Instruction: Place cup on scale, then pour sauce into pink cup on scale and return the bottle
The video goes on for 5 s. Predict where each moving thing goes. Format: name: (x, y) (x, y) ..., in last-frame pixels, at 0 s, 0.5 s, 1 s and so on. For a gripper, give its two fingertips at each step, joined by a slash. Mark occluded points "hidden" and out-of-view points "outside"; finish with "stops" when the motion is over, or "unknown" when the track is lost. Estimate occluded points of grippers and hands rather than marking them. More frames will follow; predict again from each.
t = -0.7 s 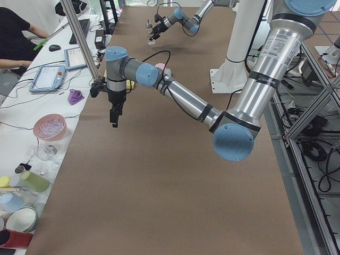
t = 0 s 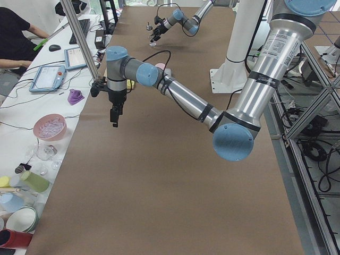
robot's left gripper: (116, 127)/(120, 115) (116, 127)/(120, 115) (116, 127)/(120, 115) (115, 126)/(120, 115) (115, 126)/(120, 115) (115, 126)/(120, 115) (116, 126)/(120, 115) (116, 126)/(121, 115) (116, 126)/(121, 115) (118, 127)/(123, 116) (122, 134)/(127, 122)
robot's right gripper: (151, 42)/(151, 38) (151, 43)/(151, 38) (151, 43)/(151, 39) (152, 43)/(152, 38) (153, 43)/(153, 37) (160, 42)/(160, 36) (170, 32)/(169, 27) (166, 17)/(165, 13) (156, 8)/(156, 4) (154, 8)/(154, 5) (155, 11)/(156, 8)

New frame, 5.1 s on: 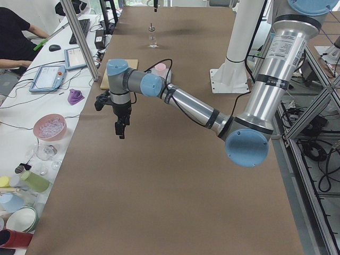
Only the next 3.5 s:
robot's left gripper: (122, 139)/(127, 126) (133, 167)/(138, 150) (137, 176)/(141, 159) (136, 172)/(141, 155) (138, 173)/(142, 155) (145, 182)/(147, 163) (146, 185)/(148, 165) (146, 185)/(148, 166)
robot's right gripper: (156, 13)/(157, 9) (161, 13)/(162, 9) (163, 9)/(164, 5) (164, 9)/(165, 5) (164, 9)/(164, 5) (163, 9)/(164, 5) stops

